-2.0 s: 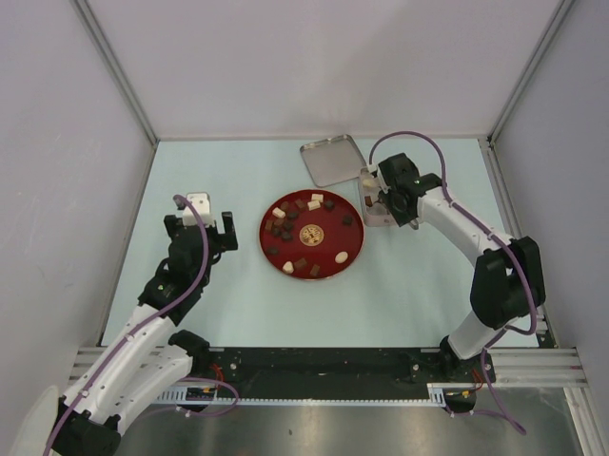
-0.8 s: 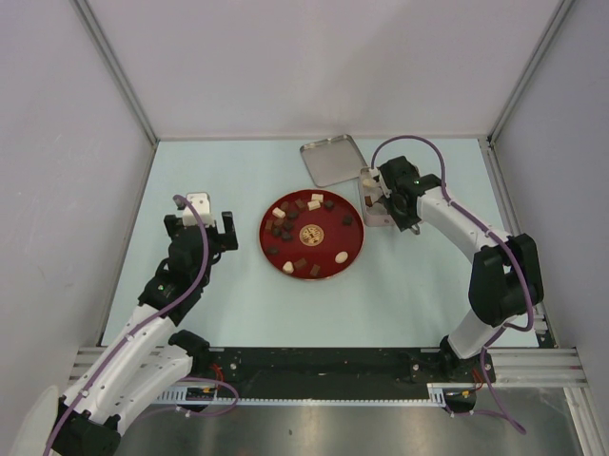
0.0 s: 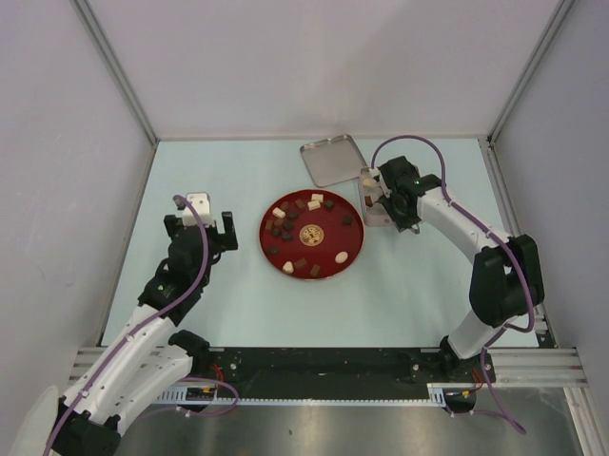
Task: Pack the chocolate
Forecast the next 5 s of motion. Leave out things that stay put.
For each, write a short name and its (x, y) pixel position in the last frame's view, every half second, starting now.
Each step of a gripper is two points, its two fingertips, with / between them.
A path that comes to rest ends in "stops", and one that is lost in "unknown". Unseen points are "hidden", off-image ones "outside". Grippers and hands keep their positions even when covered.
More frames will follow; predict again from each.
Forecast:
metal tongs with pink tips: (401, 216) (382, 216) (332, 242) (312, 268) (312, 271) (326, 257) (346, 236) (380, 213) (387, 212) stops
robot's right gripper: (406, 226)/(416, 221) (384, 224)/(394, 217) (336, 255)/(343, 246) (323, 278)/(329, 267) (322, 281)/(329, 270) (325, 277)/(329, 271) (342, 250)/(347, 244) (384, 223)/(391, 219) (388, 226)/(396, 222) (386, 229)/(393, 225) (384, 229)/(395, 224)

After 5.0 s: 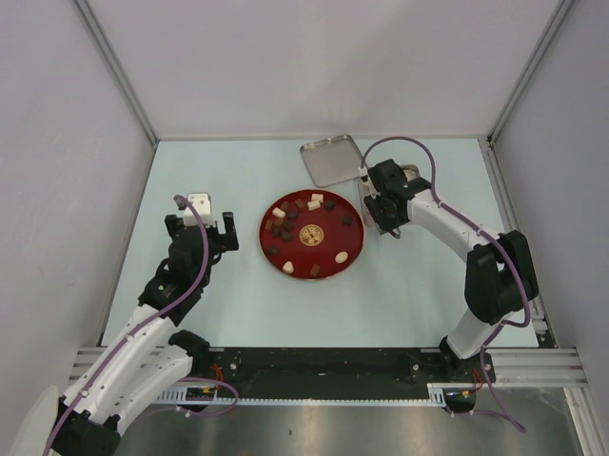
round red plate: (311, 234) (311, 234) (311, 234) (311, 234) (311, 234) (311, 234) (311, 234) (311, 234) (305, 235) (278, 240) (239, 248)
metal tongs with pink tips: (384, 217) (403, 213) (448, 230) (468, 256) (460, 267) stops
robot's left gripper: (192, 225)/(229, 223) (192, 225)/(229, 223) (192, 225)/(229, 223) (192, 225)/(229, 223) (193, 225)/(229, 223) (214, 229)/(248, 231) (262, 231)/(293, 236) (272, 235)/(301, 239) (265, 241)/(294, 243) (230, 243)/(259, 239) (183, 258)/(211, 244)
robot's right gripper: (384, 229)/(395, 225) (391, 216)/(403, 213) (442, 232)/(454, 236) (460, 268)/(471, 275) (449, 269)/(465, 282) (442, 247)/(468, 265) (411, 241)/(439, 253) stops

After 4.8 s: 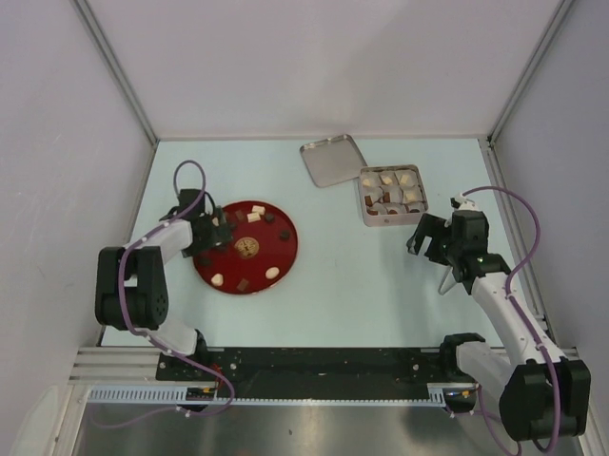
round red plate: (245, 247) (226, 251) stops
pink tin lid with rabbit picture: (333, 160) (333, 160) (333, 160) (333, 160) (333, 160) (333, 162) (312, 180) (304, 215) (312, 231) (320, 248) (323, 254)
robot's left gripper: (198, 252)/(226, 242) (185, 238)/(214, 226) (269, 175)/(298, 176) (313, 165)/(339, 169) (322, 177)/(346, 179) (322, 184)/(345, 184) (301, 209)/(327, 209) (309, 248)/(336, 256) (321, 283)/(344, 300) (328, 279)/(344, 294) (336, 284)/(337, 285)
robot's right gripper: (409, 243)/(438, 251) (408, 242)/(436, 250) (401, 243)/(429, 250) (393, 250)/(421, 254) (394, 253)/(422, 257) (394, 253)/(422, 257) (393, 252)/(420, 255) stops

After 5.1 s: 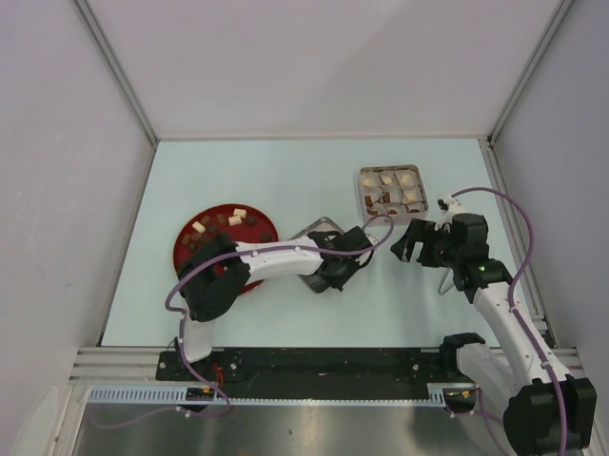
pink tin lid with rabbit picture: (324, 255) (322, 217) (329, 188) (335, 164) (333, 166) (317, 177) (314, 184) (312, 187) (309, 187) (305, 186) (277, 176)
robot's left gripper: (336, 283)/(336, 283) (339, 227)/(339, 227) (341, 176)/(341, 176) (341, 164)/(341, 164) (342, 164)/(342, 164) (316, 172)/(328, 164) (294, 183)/(317, 168) (297, 190)/(318, 177) (293, 189)/(305, 180) (297, 181)/(298, 180) (268, 171)/(270, 170)
robot's right gripper: (393, 247)/(419, 251) (376, 239)/(401, 235) (329, 237)/(356, 221) (326, 211)/(355, 196) (328, 203)/(346, 192) (337, 199)/(340, 197) (338, 204)/(341, 203) (336, 205)/(338, 203) (331, 206)/(333, 205) (321, 214)/(333, 206) (327, 226)/(357, 204)

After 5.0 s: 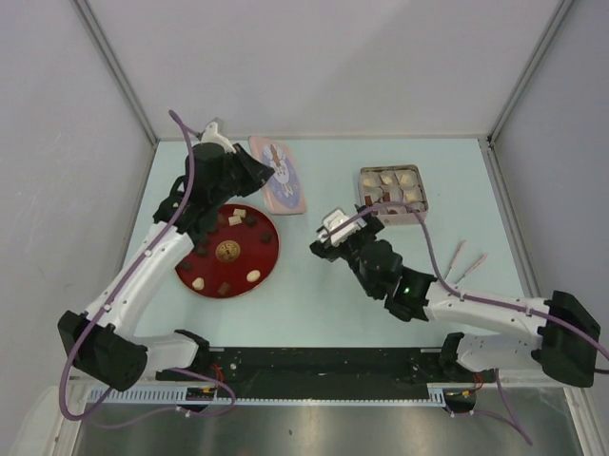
pink tin lid with rabbit picture: (278, 176) (255, 190) (245, 206) (243, 215) (244, 216) (252, 214) (292, 211) (347, 212) (358, 213) (356, 226) (355, 231)
square pink tin with paper cups: (393, 195) (393, 195) (393, 195) (391, 197) (371, 217) (353, 234) (347, 239) stops
brown rectangular chocolate: (374, 212) hidden hidden hidden hidden (324, 258) stops
robot's left gripper: (270, 171)/(272, 170) (244, 183)/(246, 182) (240, 206)/(242, 205) (237, 212)/(239, 212) (236, 213)/(238, 213) (237, 215)/(239, 214) (279, 203)/(280, 203) (338, 205)/(339, 204) (346, 207)/(347, 206) (342, 221)/(343, 220) (336, 225)/(340, 221)
robot's right gripper: (325, 227)/(354, 205) (361, 212)/(391, 203) (354, 211)/(381, 205) (340, 222)/(366, 214) (310, 254)/(335, 241) (296, 257)/(323, 243) (367, 214)/(395, 216) (394, 207)/(412, 222) (385, 213)/(399, 229) (375, 217)/(389, 232) (365, 223)/(379, 237)

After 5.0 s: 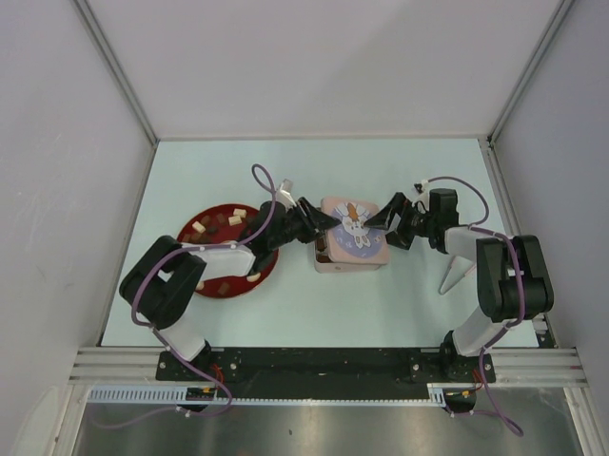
pink tin lid with rabbit picture: (355, 231) (352, 234) (347, 242) (347, 242) (347, 242) (347, 241) (346, 237) stops
robot's left gripper: (334, 226)/(340, 221) (318, 227)/(333, 220) (302, 232)/(326, 223) (300, 239)/(323, 232) (288, 230)/(313, 226) (272, 224)/(298, 221) (268, 228)/(295, 226) (269, 229)/(296, 226) (284, 234)/(309, 232) (299, 216)/(321, 215) (305, 213)/(321, 212)
robot's right gripper: (365, 223)/(379, 237) (363, 225)/(379, 239) (361, 223)/(380, 236) (370, 218)/(393, 229) (344, 278)/(369, 269) (329, 306)/(351, 289) (328, 289)/(350, 272) (327, 281)/(349, 264) (346, 246)/(372, 236) (364, 216)/(383, 217) (368, 208)/(377, 209)

